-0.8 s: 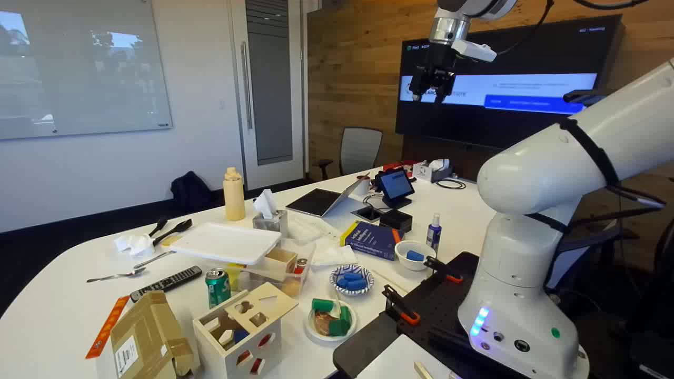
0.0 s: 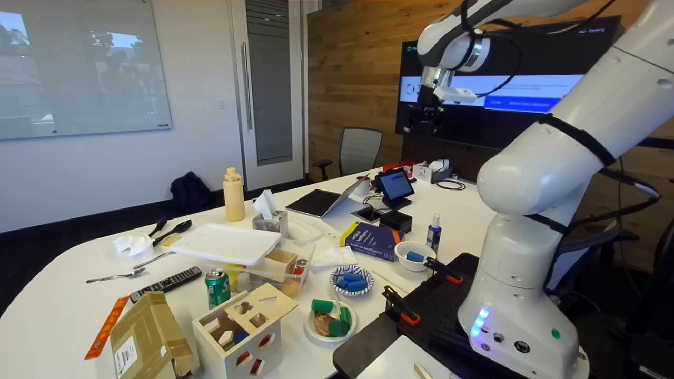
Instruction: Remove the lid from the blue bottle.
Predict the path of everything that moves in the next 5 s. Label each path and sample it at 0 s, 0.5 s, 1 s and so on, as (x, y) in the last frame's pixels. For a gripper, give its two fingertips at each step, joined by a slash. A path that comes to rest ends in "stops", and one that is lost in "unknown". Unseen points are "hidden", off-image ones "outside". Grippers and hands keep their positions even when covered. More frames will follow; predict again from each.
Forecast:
clear plastic bottle cap: (436, 219) (436, 219) (436, 219) (436, 219) (436, 219) (436, 219) (436, 218) (435, 211) (436, 202) (437, 208) (439, 225)
gripper: (426, 139)/(407, 139) (425, 170)/(405, 172) (436, 191)/(416, 192) (444, 208)/(423, 209) (445, 214)/(424, 215) (440, 218)/(431, 218) (440, 217)/(434, 217) (439, 212)/(433, 212) (438, 199)/(432, 198) (440, 210)/(435, 209) (443, 229)/(437, 228)

